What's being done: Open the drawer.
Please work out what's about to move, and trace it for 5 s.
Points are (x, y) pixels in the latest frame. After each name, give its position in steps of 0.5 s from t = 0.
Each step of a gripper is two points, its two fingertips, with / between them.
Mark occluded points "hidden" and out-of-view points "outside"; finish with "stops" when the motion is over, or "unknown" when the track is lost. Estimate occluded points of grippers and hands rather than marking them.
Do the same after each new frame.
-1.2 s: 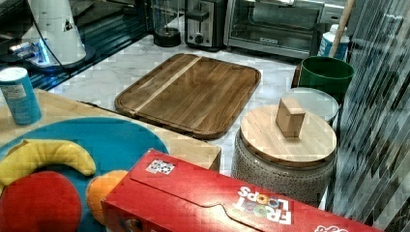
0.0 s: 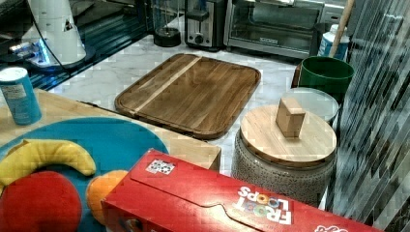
black robot gripper: outside outside (146, 64)/(179, 53) (148, 79)/(180, 65) (152, 104)/(181, 87) (156, 125)/(182, 105) (155, 129)/(182, 109) (154, 133)/(182, 113) (146, 139)/(176, 119) (139, 140)/(170, 121) (146, 139)/(176, 120)

